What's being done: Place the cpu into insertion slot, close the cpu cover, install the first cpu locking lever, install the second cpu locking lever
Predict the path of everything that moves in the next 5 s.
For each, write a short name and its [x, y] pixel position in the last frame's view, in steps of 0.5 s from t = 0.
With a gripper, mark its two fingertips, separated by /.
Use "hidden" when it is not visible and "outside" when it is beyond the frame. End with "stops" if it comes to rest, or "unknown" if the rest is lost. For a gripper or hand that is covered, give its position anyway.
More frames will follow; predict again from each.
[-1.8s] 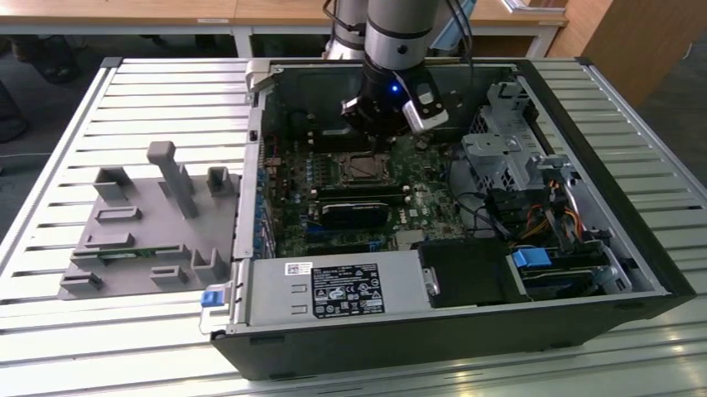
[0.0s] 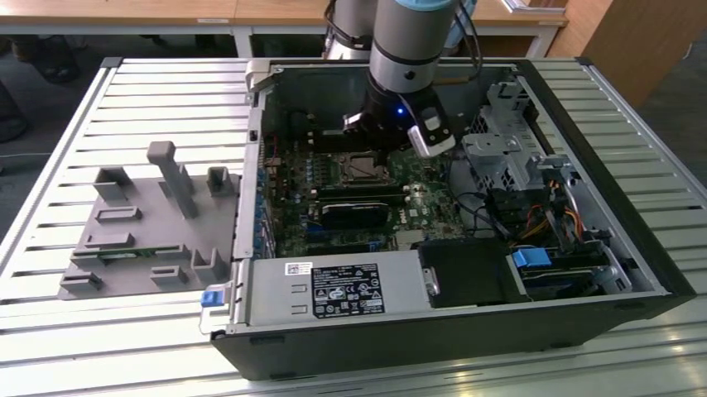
metal cpu locking lever: [378, 174] [377, 174] [376, 174] [375, 174] [374, 174] [372, 175] [369, 175] [367, 175] [365, 176] stops
gripper: [380, 169]/[379, 169] [380, 172]/[380, 172] [379, 174]/[379, 174] [375, 176]/[374, 176] [368, 179]/[368, 179] [362, 180]/[361, 180] [358, 184]/[358, 184] [356, 186]/[356, 186] [354, 186]/[354, 186] [350, 187]/[350, 187] [348, 190]/[348, 190]

